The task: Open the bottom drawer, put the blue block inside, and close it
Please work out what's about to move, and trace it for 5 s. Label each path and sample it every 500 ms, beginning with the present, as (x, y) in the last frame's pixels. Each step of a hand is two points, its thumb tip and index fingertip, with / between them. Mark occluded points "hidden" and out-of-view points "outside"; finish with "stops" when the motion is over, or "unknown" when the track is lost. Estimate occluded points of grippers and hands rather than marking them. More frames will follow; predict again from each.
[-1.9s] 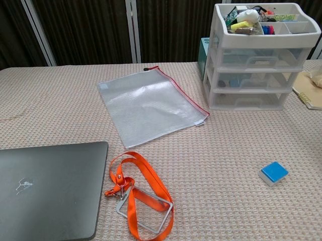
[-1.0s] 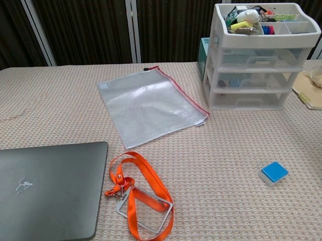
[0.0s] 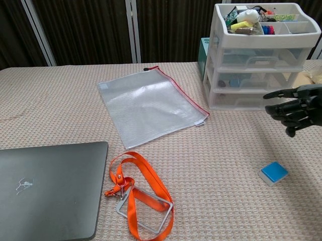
black and grey robot hand: (267, 108)/(264, 97) (240, 106)/(238, 109) (238, 107)/(236, 110) (237, 106)/(235, 109) (237, 98)/(235, 101) (241, 100)/(240, 103) (239, 100)/(238, 103) (237, 102)/(237, 105) (237, 103)/(239, 102) (236, 103)/(239, 101) (234, 106)/(239, 104)

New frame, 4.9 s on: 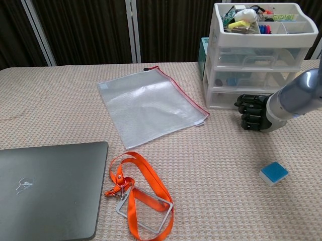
clear plastic drawer: (242, 91) (243, 95) (243, 96) (243, 96) (243, 96) (244, 100) (244, 105) (248, 115) stops
black and grey robot hand: (235, 104)/(239, 102) (232, 113)/(238, 111) (233, 107)/(238, 108) (253, 102)/(253, 99) (266, 105)/(266, 99) (269, 112)/(265, 109) (271, 115)/(265, 114) (277, 122)/(270, 120) (260, 139)/(263, 120) (270, 170)/(266, 137) (276, 178)/(271, 153)

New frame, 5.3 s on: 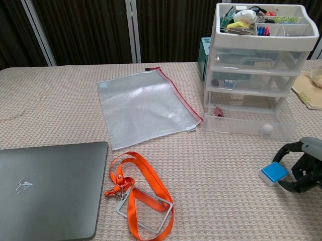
blue and white block: (273, 174) (273, 174) (270, 173) (268, 174) (267, 173) (266, 161) (267, 131) (272, 104) (259, 118) (250, 114) (250, 114)
black and grey robot hand: (279, 182)/(274, 162) (277, 183)/(274, 162) (273, 186)/(268, 162) (266, 189)/(260, 164) (265, 185)/(259, 164) (264, 171)/(259, 153) (264, 141)/(261, 123) (270, 109)/(271, 92) (267, 114)/(270, 94) (266, 118)/(267, 98) (276, 137)/(255, 108)

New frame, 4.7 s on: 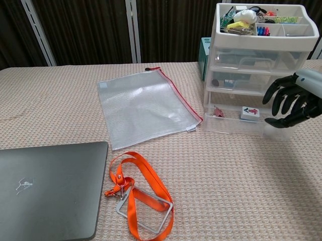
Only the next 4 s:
blue and white block: (250, 114) (250, 114) hidden (250, 114) (249, 109) (248, 104) (248, 100) stops
clear plastic drawer: (248, 115) (248, 115) (248, 115) (248, 114) (246, 108) (245, 100) (243, 93) stops
black and grey robot hand: (266, 120)/(264, 102) (283, 149)/(249, 112) (275, 153)/(235, 133) (273, 146)/(239, 132) (278, 141)/(247, 128) (285, 133)/(257, 121) (290, 127)/(264, 115) (300, 127)/(272, 107) (314, 126)/(283, 93)

